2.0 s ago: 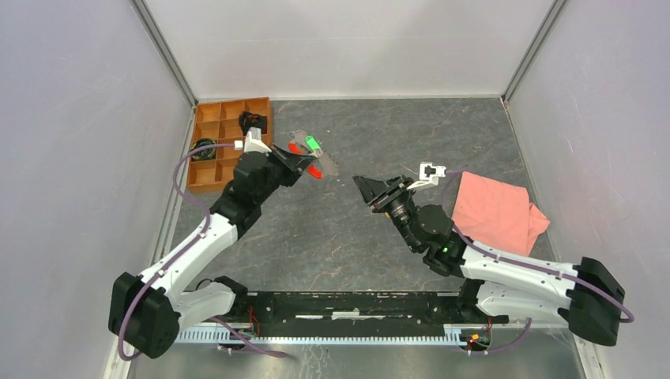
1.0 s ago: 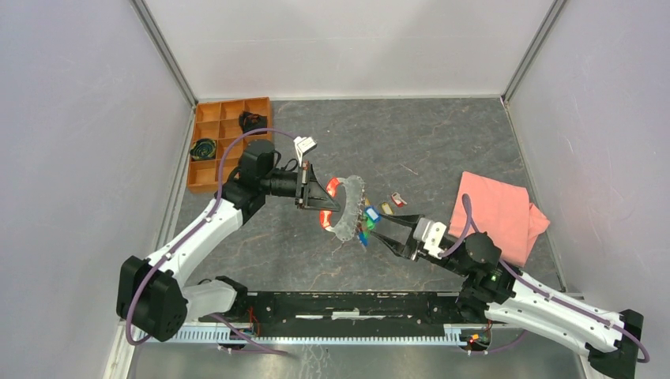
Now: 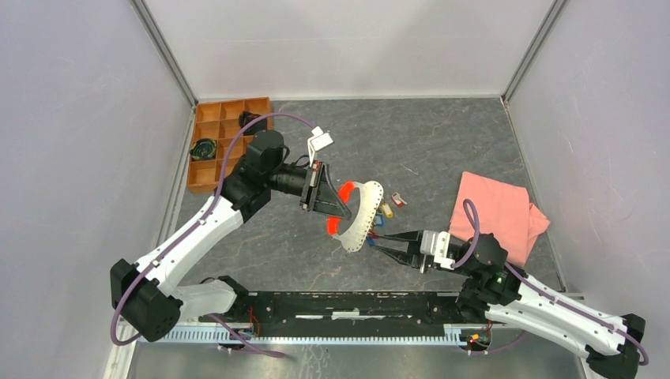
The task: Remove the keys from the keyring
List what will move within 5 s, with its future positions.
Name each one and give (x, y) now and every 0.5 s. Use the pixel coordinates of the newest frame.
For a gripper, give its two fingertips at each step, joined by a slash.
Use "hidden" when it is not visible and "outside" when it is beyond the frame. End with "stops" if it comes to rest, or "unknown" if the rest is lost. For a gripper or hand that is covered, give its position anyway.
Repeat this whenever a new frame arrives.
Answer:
robot's left gripper: (350, 216)/(350, 216) (353, 219)/(353, 219) (354, 218)/(354, 218) (356, 216)/(356, 216) (356, 217)/(356, 217) (357, 218)/(357, 218) (358, 216)/(358, 216) (355, 206)/(355, 206) (349, 211)/(349, 211) (343, 210)/(345, 211) (333, 206)/(339, 213)
robot's right gripper: (370, 244)/(371, 237) (369, 245)/(371, 238) (367, 247)/(368, 240) (366, 249)/(367, 242) (366, 245)/(368, 239) (364, 245)/(366, 238) (364, 244)/(365, 240) (368, 234)/(368, 234) (374, 219)/(374, 219) (381, 206)/(381, 206) (378, 204)/(378, 204)

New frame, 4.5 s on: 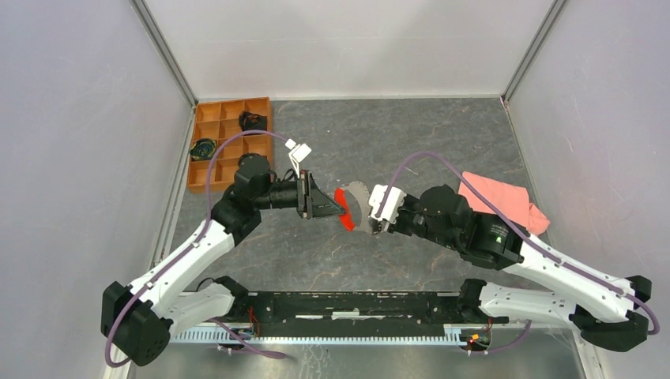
metal keyring plate with red handle and tagged keys: (354, 207) (357, 215) (358, 222) (351, 231) (341, 237) (340, 234) (342, 233) (349, 235) (356, 238) (360, 270) (356, 272)
robot's left gripper: (342, 209)/(345, 211) (331, 207)/(337, 215) (323, 202)/(328, 220) (318, 178)/(327, 196) (330, 177)/(337, 190) (346, 208)/(348, 221) (345, 210)/(346, 226) (346, 208)/(347, 226) (348, 210)/(350, 228) (347, 217)/(346, 236) (351, 224)/(348, 242)
robot's right gripper: (381, 204)/(381, 204) (378, 203)/(378, 203) (375, 199)/(375, 199) (365, 213)/(365, 213) (358, 219)/(358, 219) (350, 211)/(350, 211) (351, 204)/(351, 204) (346, 205)/(346, 205) (346, 210)/(346, 210) (353, 232)/(353, 232) (353, 239)/(353, 239)

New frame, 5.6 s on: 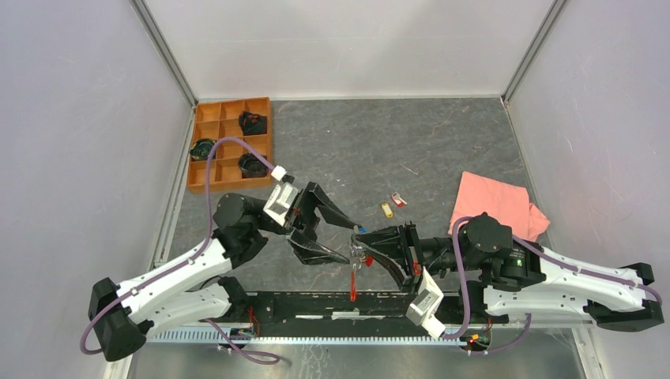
robot's left gripper: (362, 229)/(350, 259) (364, 242)/(352, 264) (363, 254)/(360, 259) (358, 265)/(358, 265) (350, 274)/(350, 274) (349, 272)/(349, 272) (353, 259)/(353, 259) (348, 242)/(346, 253) (344, 241)/(343, 251) (341, 253)/(339, 259) (350, 251)/(347, 258)
robot's right gripper: (351, 240)/(351, 240) (351, 239)/(351, 239) (354, 230)/(354, 230) (362, 235)/(362, 235) (360, 253)/(360, 253) (355, 253)/(355, 253) (348, 247)/(348, 247) (354, 245)/(354, 245) (356, 249)/(356, 249) (352, 250)/(352, 250) (350, 251)/(350, 251)

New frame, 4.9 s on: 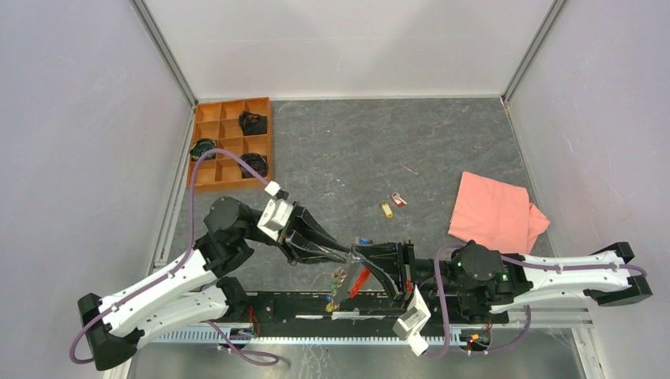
metal keyring plate with red handle and tagged keys: (349, 281) (349, 281) (349, 281) (349, 280) (349, 280) (350, 280) (351, 283) (352, 282) (352, 274) (345, 259) (340, 251)
robot's left gripper: (349, 251)/(347, 259) (351, 251)/(348, 259) (341, 254)/(340, 260) (353, 256)/(350, 263) (353, 250)/(350, 260) (356, 254)/(353, 262) (355, 258)/(354, 260) (356, 256)/(356, 256) (358, 246)/(358, 246) (357, 232)/(357, 232) (356, 225)/(356, 225)
robot's right gripper: (350, 251)/(350, 251) (351, 251)/(351, 251) (351, 250)/(351, 250) (351, 249)/(351, 249) (351, 251)/(351, 251) (351, 251)/(351, 251) (350, 249)/(350, 249) (352, 246)/(352, 246) (357, 241)/(357, 241) (359, 237)/(359, 237) (360, 233)/(360, 233)

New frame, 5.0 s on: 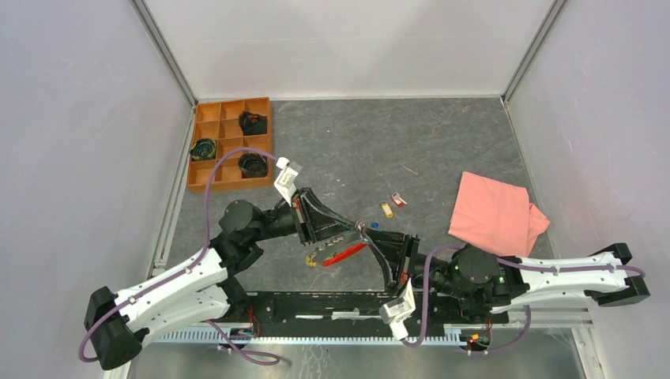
metal keyring plate with red handle and tagged keys: (339, 250) (337, 250) (338, 252) (339, 252) (343, 256) (347, 257) (344, 252) (344, 249) (345, 246) (350, 245) (353, 247)
robot's left gripper: (356, 224)/(356, 224) (352, 223)/(352, 223) (349, 225)/(349, 225) (350, 227)/(350, 227) (349, 231)/(349, 231) (348, 237)/(348, 237) (346, 228)/(346, 228) (346, 224)/(346, 224) (344, 225)/(344, 225) (345, 228)/(345, 228) (346, 232)/(346, 232)
robot's right gripper: (360, 233)/(360, 233) (360, 231)/(360, 231) (361, 231)/(361, 231) (360, 231)/(360, 231) (357, 232)/(357, 232) (354, 232)/(354, 232) (354, 232)/(354, 232) (356, 229)/(356, 229) (357, 224)/(357, 224) (357, 217)/(357, 217) (354, 213)/(354, 213)

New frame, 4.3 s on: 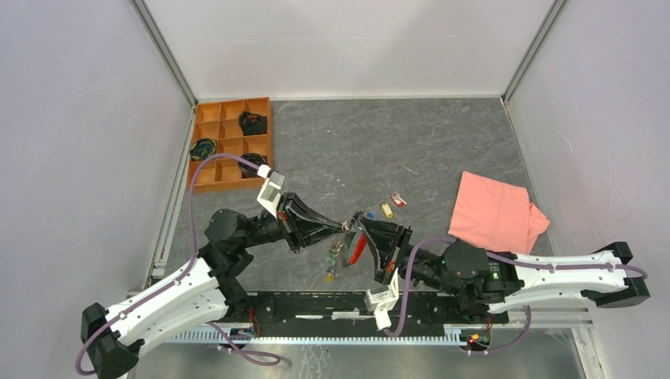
metal keyring plate with red handle and tagged keys: (350, 245) (352, 246) (354, 248) (353, 245) (350, 240) (341, 232) (342, 219) (342, 194) (344, 194) (348, 196) (351, 200)
robot's left gripper: (344, 227)/(344, 227) (346, 230)/(346, 230) (346, 232)/(346, 232) (345, 231)/(345, 231) (345, 232)/(345, 232) (338, 231)/(338, 231) (329, 228)/(330, 236) (340, 212)/(341, 221) (340, 203)/(341, 210) stops
robot's right gripper: (357, 219)/(357, 219) (355, 214)/(355, 214) (352, 212)/(352, 212) (349, 216)/(349, 216) (343, 218)/(343, 218) (343, 216)/(343, 216) (347, 202)/(347, 202) (348, 180)/(348, 180) (351, 186)/(351, 186) (350, 189)/(350, 189) (348, 192)/(348, 192)

